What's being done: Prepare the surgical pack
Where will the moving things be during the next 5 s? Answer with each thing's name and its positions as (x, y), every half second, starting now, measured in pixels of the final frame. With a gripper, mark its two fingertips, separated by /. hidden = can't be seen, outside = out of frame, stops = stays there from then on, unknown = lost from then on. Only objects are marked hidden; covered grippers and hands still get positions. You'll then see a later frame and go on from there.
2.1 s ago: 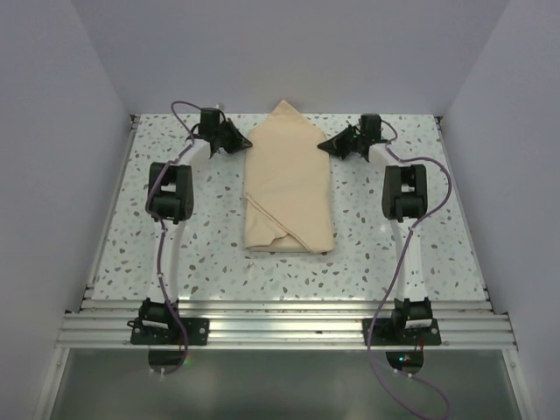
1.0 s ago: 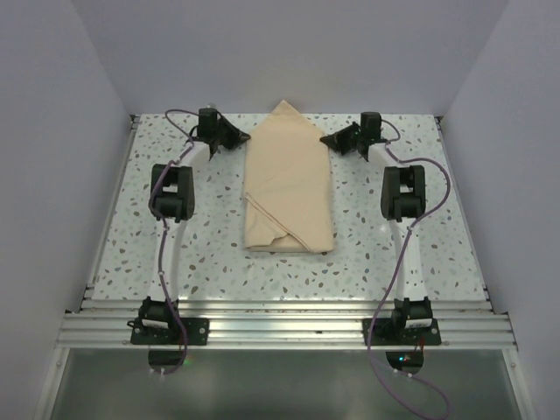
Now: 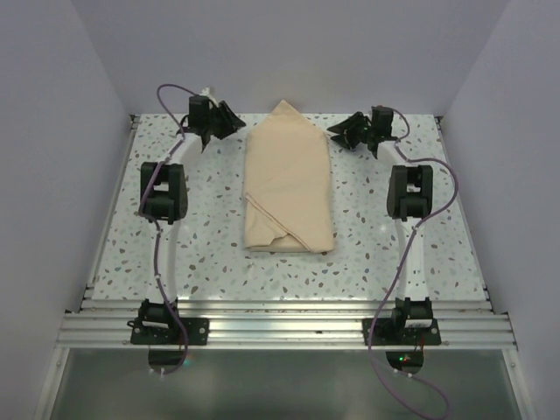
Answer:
beige cloth wrap: (288, 186) (288, 186) (287, 186) (287, 186) (286, 185) (286, 182) (286, 180) (286, 179) (287, 191) (288, 210) (289, 221)
robot's left gripper: (237, 130)/(245, 125) (241, 139)/(248, 134) (247, 140)/(250, 137) (248, 139)/(248, 139) (247, 139)/(247, 139) (246, 128)/(246, 128) (243, 133)/(243, 133) (241, 136)/(241, 136) (246, 150)/(246, 150) (252, 192)/(252, 192) (248, 223)/(248, 223)
robot's right gripper: (328, 130)/(331, 138) (321, 135)/(325, 143) (320, 138)/(323, 143) (320, 141)/(320, 141) (319, 141)/(319, 141) (320, 132)/(320, 132) (322, 138)/(322, 138) (325, 140)/(325, 140) (329, 159)/(330, 159) (332, 187)/(332, 187) (335, 219)/(336, 219)

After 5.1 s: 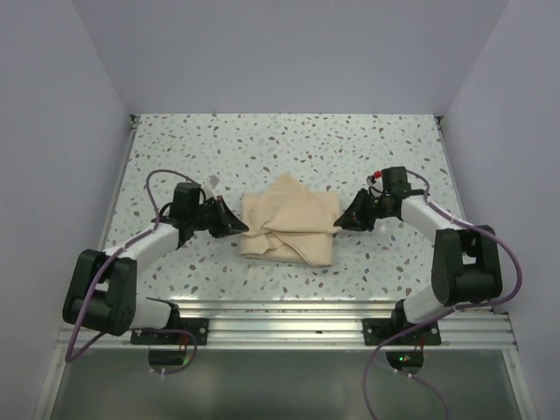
robot's left gripper: (247, 228)/(247, 228) (242, 208)/(247, 206) (238, 201)/(247, 198) (242, 230)/(253, 227) (245, 256)/(254, 251) (246, 278)/(255, 271) (261, 282)/(270, 276) (270, 271)/(276, 266) (258, 257)/(262, 251) (255, 264)/(261, 260) (254, 270)/(260, 265)
robot's right gripper: (335, 224)/(337, 226) (332, 210)/(343, 220) (323, 181)/(337, 191) (289, 179)/(301, 187) (281, 179)/(288, 185) (281, 189)/(282, 189) (280, 181)/(280, 182) (283, 168)/(298, 180) (282, 198)/(296, 210) (291, 223)/(300, 241) (287, 215)/(293, 233)

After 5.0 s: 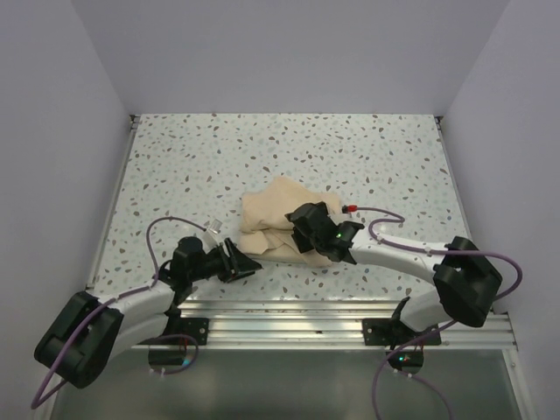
beige cloth wrap: (290, 225) (290, 225) (292, 214) (294, 204) (297, 193) (299, 187) (302, 180) stops
robot's left gripper: (254, 270)/(260, 265) (257, 269)/(263, 265) (271, 276)/(275, 273) (282, 264)/(286, 259) (297, 232)/(300, 226) (303, 217)/(305, 211) (305, 212)/(307, 206) (307, 210)/(310, 203) (308, 209)/(311, 202) (305, 211)/(310, 204) (290, 224)/(296, 217)
robot's right gripper: (287, 215)/(293, 233) (287, 221)/(288, 227) (288, 222)/(288, 222) (290, 211)/(290, 211) (292, 188)/(292, 188) (294, 186)/(294, 186) (301, 190)/(301, 190) (304, 196)/(304, 196) stops

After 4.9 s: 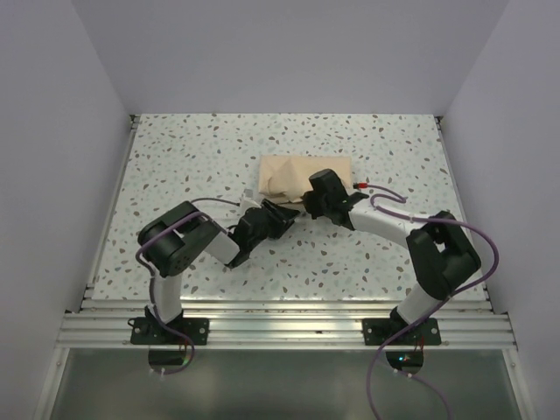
beige cloth wrap: (305, 181) (304, 185) (304, 185) (304, 186) (304, 186) (305, 186) (305, 186) (305, 186) (306, 190) (306, 201) (306, 202)
robot's left gripper: (294, 219)/(299, 211) (267, 236)/(275, 229) (242, 221)/(253, 214) (245, 169)/(261, 163) (266, 156)/(278, 154) (277, 166)/(286, 164) (283, 179)/(286, 179) (276, 192)/(282, 192) (275, 217)/(280, 218) (260, 217)/(268, 219) (259, 206)/(269, 205)
robot's right gripper: (303, 199)/(303, 199) (302, 205)/(302, 205) (301, 207)/(305, 222) (308, 172)/(322, 187) (315, 143)/(328, 151) (307, 158)/(316, 165) (311, 173)/(311, 173) (316, 173)/(317, 173) (323, 210)/(327, 212) (333, 221)/(344, 226) (338, 197)/(344, 201)

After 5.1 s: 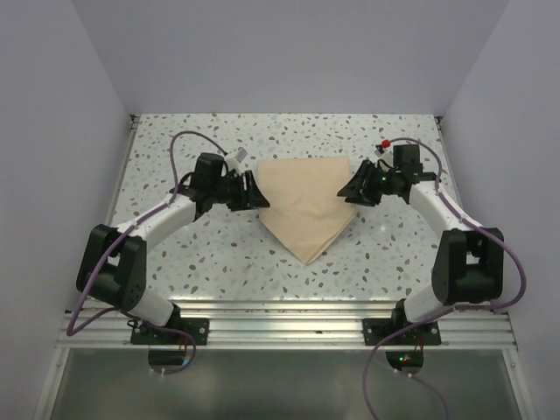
robot's left gripper: (258, 205)/(268, 204) (247, 198)/(260, 194) (256, 217)/(262, 215) (257, 218)/(266, 215) (266, 221)/(266, 221) (267, 220)/(267, 220) (265, 218)/(265, 218) (244, 222)/(252, 222) (254, 172)/(266, 170) (267, 140)/(281, 140) (278, 157)/(290, 158)
robot's right gripper: (339, 194)/(346, 199) (349, 197)/(358, 204) (351, 211)/(352, 211) (350, 213)/(350, 214) (349, 214)/(349, 214) (349, 211)/(349, 211) (352, 209)/(352, 209) (360, 199)/(369, 205) (357, 188)/(375, 200) (330, 209)/(338, 215) (332, 214)/(337, 218)

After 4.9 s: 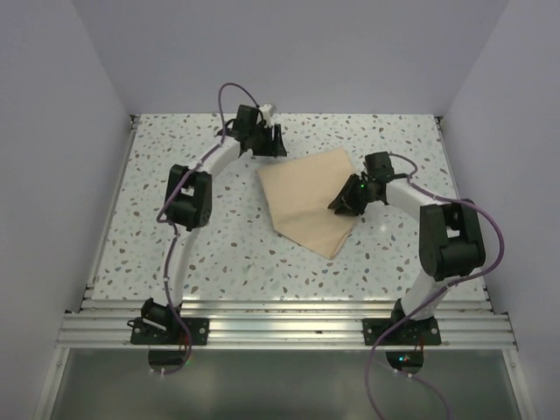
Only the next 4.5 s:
beige cloth wrap: (314, 199) (315, 198) (322, 201) (324, 204) (324, 203) (319, 198) (314, 191) (312, 186) stops
robot's left gripper: (273, 154)/(286, 154) (281, 169)/(292, 171) (269, 173)/(285, 176) (286, 160)/(304, 167) (276, 172)/(293, 176) (281, 172)/(296, 176) (278, 168)/(291, 171) (275, 168)/(289, 171) (271, 170)/(285, 173) (256, 172)/(274, 175)
robot's right gripper: (330, 207)/(335, 211) (338, 216)/(341, 217) (350, 210)/(353, 212) (348, 204)/(352, 207) (345, 218)/(345, 218) (337, 215)/(337, 215) (330, 206)/(330, 206) (329, 197)/(329, 197) stops

